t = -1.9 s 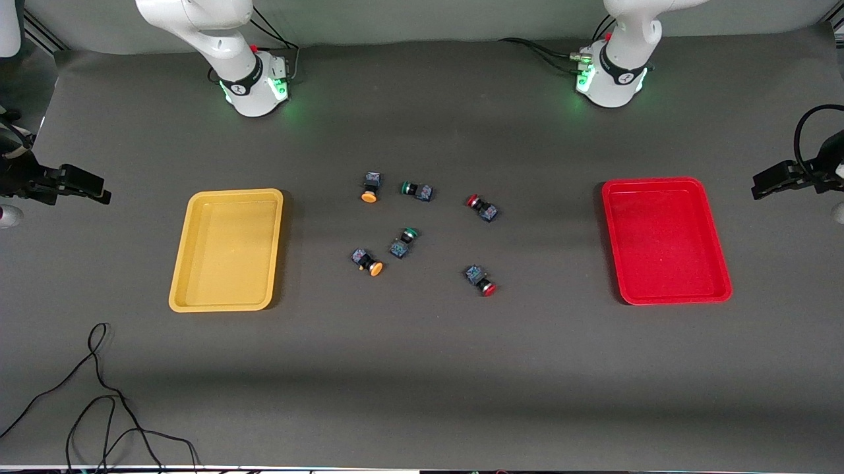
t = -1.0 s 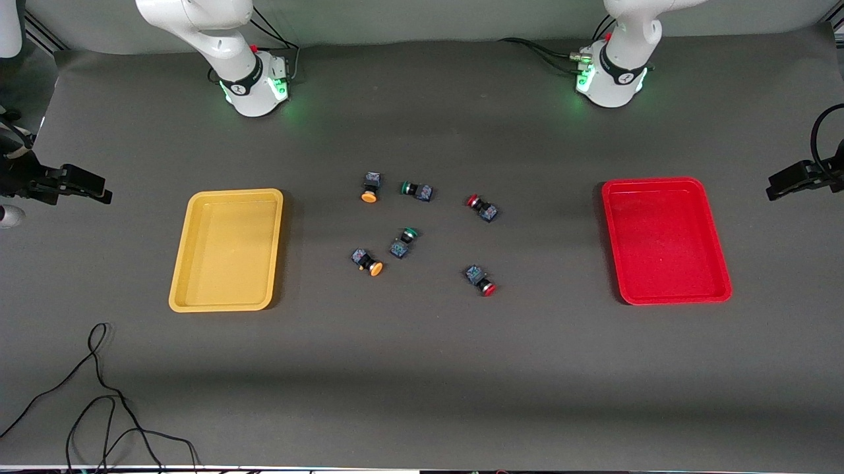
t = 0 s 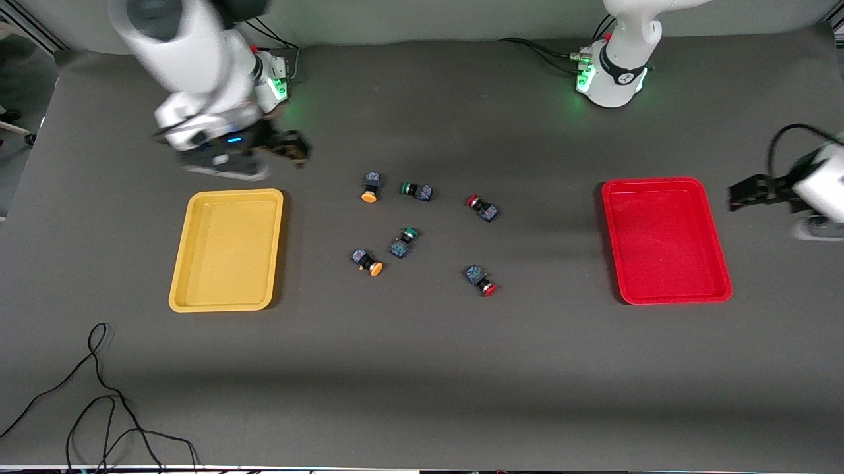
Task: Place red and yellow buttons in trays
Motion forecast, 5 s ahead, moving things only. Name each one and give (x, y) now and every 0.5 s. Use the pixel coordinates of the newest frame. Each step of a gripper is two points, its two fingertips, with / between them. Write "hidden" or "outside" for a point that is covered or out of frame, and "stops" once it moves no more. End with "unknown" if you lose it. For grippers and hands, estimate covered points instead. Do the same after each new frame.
yellow push button: (371, 187) (371, 187) (371, 187) (371, 187) hidden hidden hidden (277, 205) (204, 230) (178, 250) (202, 257)
red push button: (483, 208) (483, 208) (483, 208) (483, 208) hidden hidden (597, 229) (646, 235) (650, 228) (646, 232) hidden
robot's left gripper: (733, 206)/(789, 208) (603, 222)/(650, 223) (492, 219)/(527, 207) (482, 227)/(510, 211) (475, 215)/(495, 203) (482, 215)/(495, 207) (559, 230)/(576, 223) (656, 239)/(673, 235) (640, 227)/(656, 224) (633, 234)/(672, 226) (546, 260)/(585, 247)
robot's right gripper: (254, 157)/(299, 165) (327, 154)/(365, 164) (345, 171)/(379, 178) (356, 181)/(388, 186) (356, 186)/(386, 191) (364, 191)/(378, 193) (359, 187)/(373, 190) (300, 195)/(317, 196) (184, 232)/(202, 231) (172, 253)/(188, 252) (195, 261)/(210, 259)

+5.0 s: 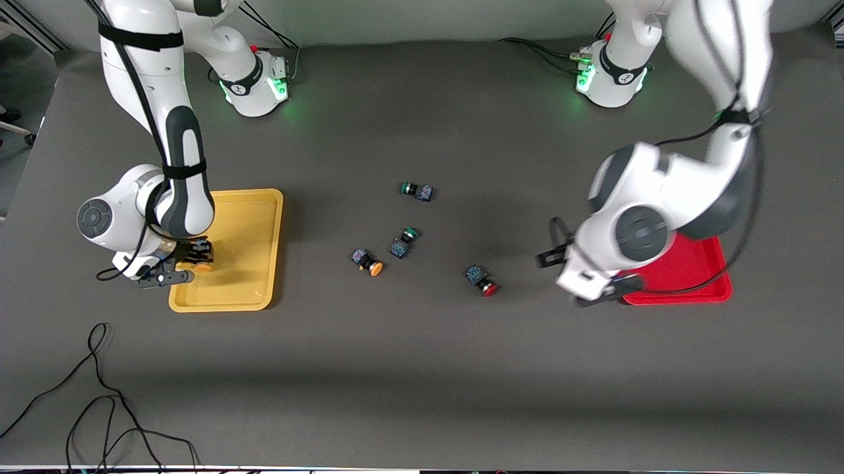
yellow push button: (367, 262) (367, 262) (367, 262) (367, 262) (367, 262) (367, 262) hidden hidden hidden hidden (245, 258)
red push button: (480, 279) (480, 279) hidden (496, 276) (579, 261) (657, 248) (692, 242) (685, 244) stops
robot's left gripper: (553, 257)/(593, 245) (487, 298)/(520, 284) (462, 290)/(489, 276) (477, 287)/(490, 279) (582, 265)/(601, 259) (681, 239)/(699, 238) (678, 244)/(696, 244) (709, 241)/(752, 242) (740, 202)/(797, 201) (727, 185)/(783, 185) (715, 186)/(772, 186)
robot's right gripper: (196, 261)/(209, 259) (181, 272)/(214, 266) (171, 273)/(210, 260) (238, 268)/(278, 253) (332, 266)/(364, 245) (345, 273)/(373, 252) (352, 271)/(369, 259) (352, 262)/(366, 254) (280, 255)/(297, 252) (220, 254)/(235, 255) (235, 254)/(252, 255)

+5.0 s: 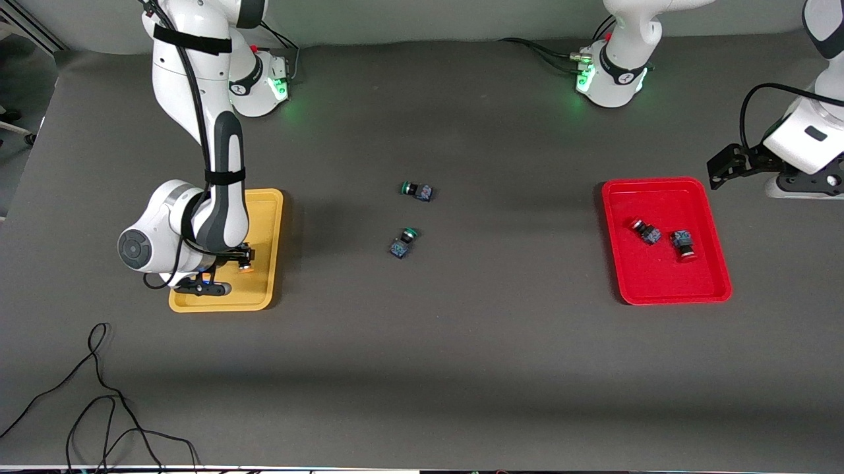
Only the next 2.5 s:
robot's left gripper: (715, 185)/(771, 186) (723, 194)/(781, 194) (727, 202)/(786, 201) stops
robot's right gripper: (236, 253)/(251, 254) (214, 259)/(247, 260) (179, 250)/(221, 249) (145, 228)/(193, 226) (82, 206)/(131, 201) (66, 193)/(115, 191)

